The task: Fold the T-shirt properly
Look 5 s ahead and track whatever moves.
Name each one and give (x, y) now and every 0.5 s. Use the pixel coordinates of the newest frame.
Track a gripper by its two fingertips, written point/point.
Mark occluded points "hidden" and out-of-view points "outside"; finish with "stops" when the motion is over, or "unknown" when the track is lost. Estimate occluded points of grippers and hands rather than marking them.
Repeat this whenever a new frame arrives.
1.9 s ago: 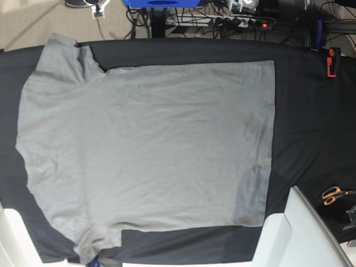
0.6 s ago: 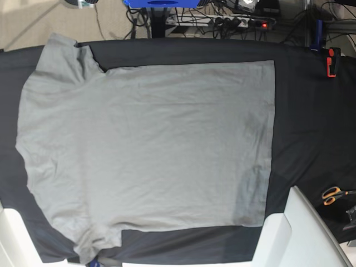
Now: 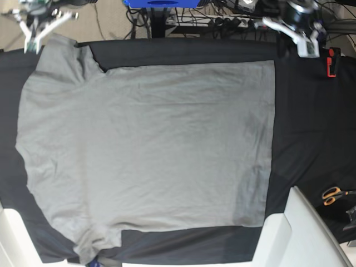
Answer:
grey T-shirt: (140, 146) (140, 146) (140, 146) (140, 146) (140, 146) (140, 146) (139, 146) (139, 147) (139, 148) (139, 157) (140, 169)
robot's left gripper: (283, 59)/(283, 59) (284, 74)/(277, 73) (294, 69)/(287, 69) (292, 68)/(284, 68) (289, 65)/(273, 68) (287, 62)/(269, 69) (269, 71)/(257, 75) (252, 70)/(252, 70) (253, 80)/(252, 80) (263, 103)/(262, 103) (268, 123)/(267, 123)
robot's right gripper: (46, 36)/(46, 36) (56, 77)/(38, 74) (38, 64)/(25, 54) (59, 66)/(49, 61) (57, 60)/(57, 60) (57, 60)/(57, 60) (57, 60)/(57, 60) (57, 61)/(56, 60) (49, 76)/(48, 76) (37, 107)/(37, 107) (31, 125)/(31, 125)

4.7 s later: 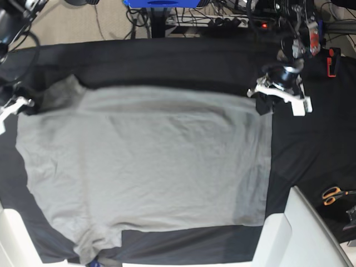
grey T-shirt: (140, 162) (140, 172) (141, 175) (141, 176) (141, 179) stops
robot's left gripper: (261, 113)/(260, 113) (269, 123)/(268, 123) (274, 138)/(273, 138) (269, 145)/(268, 145) (262, 159)/(261, 159) (262, 166)/(261, 166) (291, 169)/(273, 177) (287, 128)/(272, 131) (272, 95)/(265, 97) (272, 91)/(264, 93) (272, 92)/(264, 93)
robot's right gripper: (34, 115)/(33, 115) (41, 135)/(41, 135) (52, 154)/(51, 154) (61, 164)/(61, 164) (59, 179)/(58, 179) (58, 190)/(57, 189) (56, 196)/(44, 189) (27, 136)/(20, 125) (39, 138)/(36, 124) (31, 148)/(29, 133) (39, 153)/(37, 143)

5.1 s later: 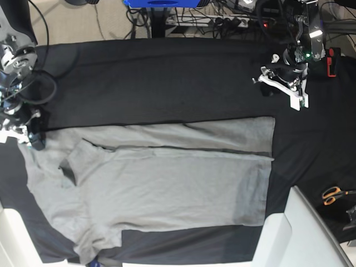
grey T-shirt: (141, 181) (141, 181) (141, 181) (141, 181) (140, 181) (139, 170) (139, 155) (141, 136) (144, 122) stops
robot's left gripper: (272, 93)/(264, 95) (279, 98)/(264, 109) (275, 116)/(262, 130) (267, 124)/(255, 139) (254, 131)/(254, 132) (261, 116)/(261, 116) (263, 104)/(263, 104) (273, 82)/(273, 83) (278, 69)/(278, 69) (278, 67)/(278, 68) (296, 58)/(282, 67)
robot's right gripper: (38, 150)/(37, 144) (37, 147)/(37, 146) (37, 146)/(37, 145) (37, 145)/(37, 145) (37, 145)/(37, 145) (31, 134)/(31, 133) (25, 119)/(24, 119) (27, 97)/(27, 96) (32, 78)/(31, 77) (32, 76)/(32, 76) (28, 73)/(16, 61)

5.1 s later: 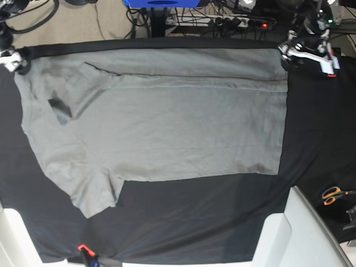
grey T-shirt: (146, 120) (146, 120) (146, 120) (146, 120) (146, 119) (146, 119) (149, 117) (151, 114) stops
robot's left gripper: (305, 59)/(289, 70) (342, 86)/(325, 98) (345, 81)/(326, 88) (344, 80)/(325, 88) (341, 77)/(323, 85) (341, 77)/(323, 86) (329, 81)/(310, 88) (329, 86)/(310, 92) (329, 83)/(310, 90) (329, 89)/(310, 97) (321, 141)/(301, 149)
robot's right gripper: (20, 75)/(9, 62) (30, 166)/(15, 159) (33, 156)/(18, 149) (40, 158)/(27, 152) (41, 153)/(40, 153) (37, 156)/(36, 155) (42, 132)/(41, 132) (58, 117)/(42, 115) (64, 168)/(45, 163) (73, 171)/(55, 166) (66, 168)/(66, 168)

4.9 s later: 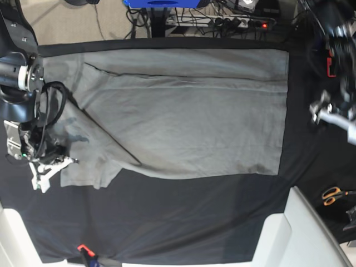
robot's left gripper: (328, 124)/(310, 133) (294, 156)/(275, 164) (286, 135)/(267, 142) (266, 137)/(265, 138) (270, 126)/(269, 126) (289, 130)/(278, 133) (304, 143)/(283, 153) (286, 152)/(265, 161) (278, 152)/(278, 152) (282, 163)/(282, 163) (288, 177)/(287, 177)
robot's right gripper: (66, 167)/(65, 167) (62, 173)/(62, 173) (61, 173)/(61, 173) (62, 172)/(61, 172) (62, 171)/(61, 171) (62, 171)/(61, 171) (62, 171)/(62, 171) (62, 171)/(61, 171) (62, 171)/(61, 171) (60, 180)/(59, 180) (57, 193)/(56, 193)

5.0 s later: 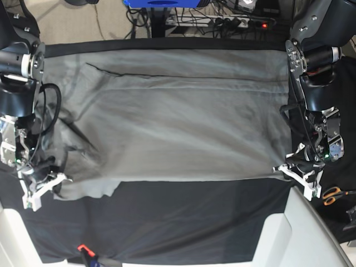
grey T-shirt: (151, 117) (151, 118) (152, 117) (151, 116) (151, 110) (150, 103) (150, 100) (151, 96) (151, 94) stops
robot's left gripper: (288, 177)/(287, 177) (288, 178)/(287, 179) (289, 176)/(289, 176) (290, 171)/(289, 171) (288, 159)/(287, 159) (277, 139)/(276, 139) (278, 130)/(277, 130) (277, 114)/(276, 114) (275, 104)/(274, 104) (276, 100)/(275, 99) (282, 102)/(281, 101)
robot's right gripper: (57, 193)/(56, 193) (63, 207)/(63, 207) (75, 209)/(74, 209) (65, 192)/(64, 192) (64, 180)/(63, 180) (52, 158)/(51, 158) (50, 141)/(49, 141) (46, 126)/(45, 126) (52, 111)/(51, 111) (56, 98)/(55, 98) (52, 102)/(52, 102)

